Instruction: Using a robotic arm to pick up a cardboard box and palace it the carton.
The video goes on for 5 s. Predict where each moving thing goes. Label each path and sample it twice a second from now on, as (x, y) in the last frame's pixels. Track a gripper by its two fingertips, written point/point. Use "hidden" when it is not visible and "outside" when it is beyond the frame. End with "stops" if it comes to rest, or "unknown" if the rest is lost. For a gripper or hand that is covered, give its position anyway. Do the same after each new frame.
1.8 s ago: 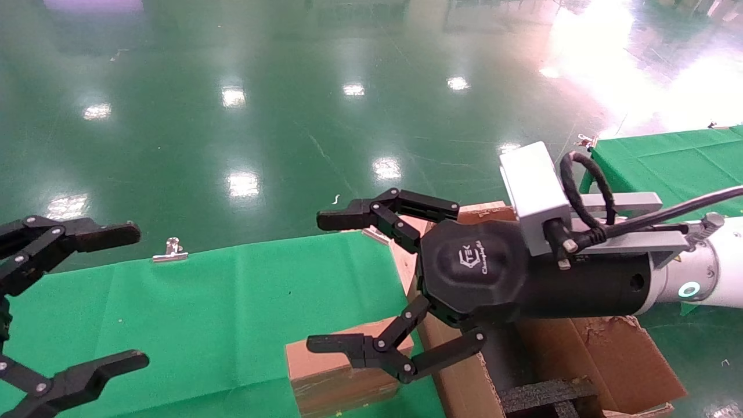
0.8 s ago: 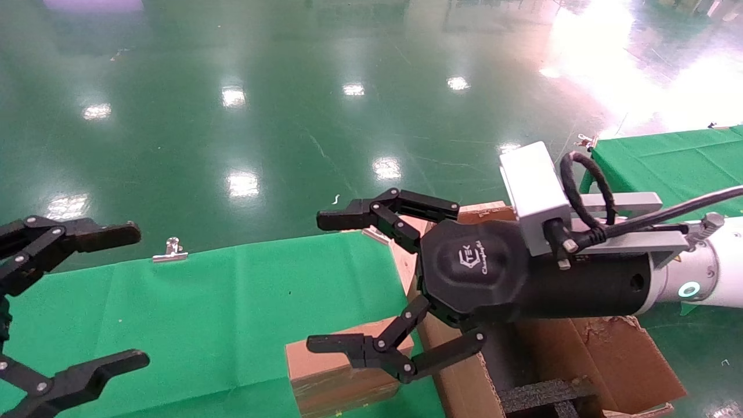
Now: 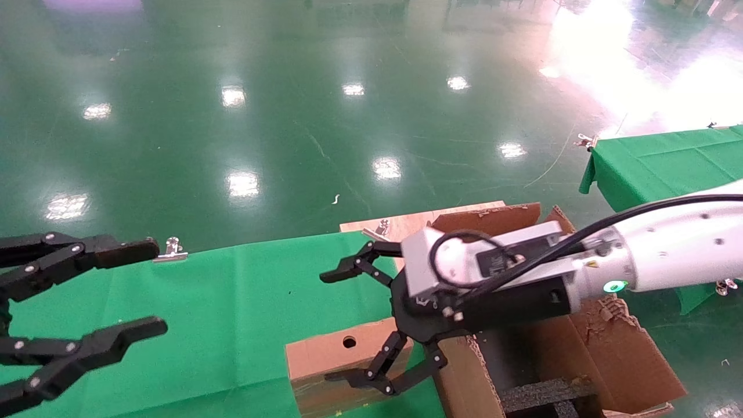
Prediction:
small cardboard box: (346, 369) (346, 369) (346, 369) (346, 369) (346, 370) (348, 372) (360, 296) (403, 153) (498, 195) (536, 239) (557, 267)
robot's left gripper: (70, 345)/(65, 267) (80, 315)/(77, 287) (81, 304)/(80, 297) (81, 305)/(80, 296) (79, 320)/(76, 283) (66, 351)/(61, 263) (53, 369)/(48, 255) stops
robot's right gripper: (330, 375)/(322, 297) (342, 374)/(326, 311) (363, 380)/(343, 324) (371, 380)/(349, 327) (366, 377)/(348, 333) (359, 367)/(350, 343) (372, 289)/(368, 274) (417, 158)/(416, 145) (507, 182)/(507, 171) (568, 237)/(568, 227) (573, 245)/(574, 236)

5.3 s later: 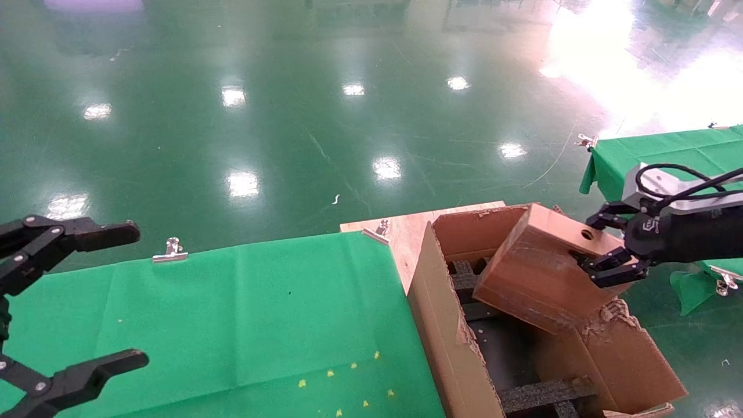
small cardboard box: (554, 269) (571, 281) (576, 286) (583, 290) (595, 294) (584, 300) (570, 310) (559, 319) (553, 328) (547, 333) (542, 338)
robot's right gripper: (571, 248)/(573, 240) (583, 260)/(587, 254) (588, 262)/(593, 257) (605, 265)/(611, 262) (609, 268)/(615, 266) (592, 275)/(599, 273) (574, 286)/(580, 284) (559, 303)/(565, 301) (556, 316)/(561, 314) (555, 316)/(562, 313) (551, 303)/(570, 297)

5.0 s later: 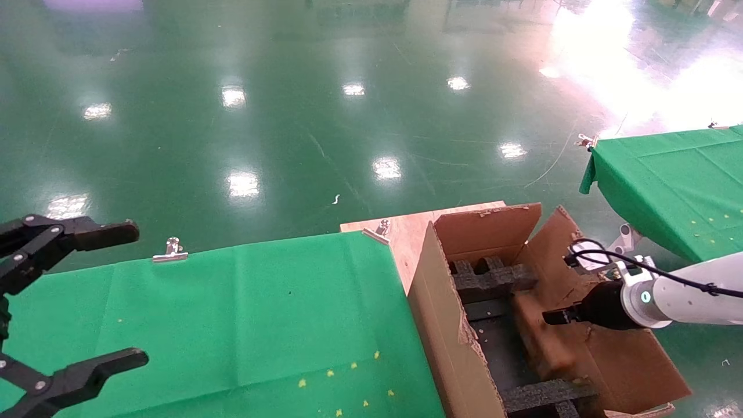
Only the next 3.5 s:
robot's right gripper: (551, 303)/(570, 297) (510, 236)/(541, 225) (473, 198)/(509, 185) (438, 219)/(470, 200) (386, 250)/(411, 220) (341, 283)/(359, 233) (314, 320)/(322, 238) (312, 342)/(314, 238)

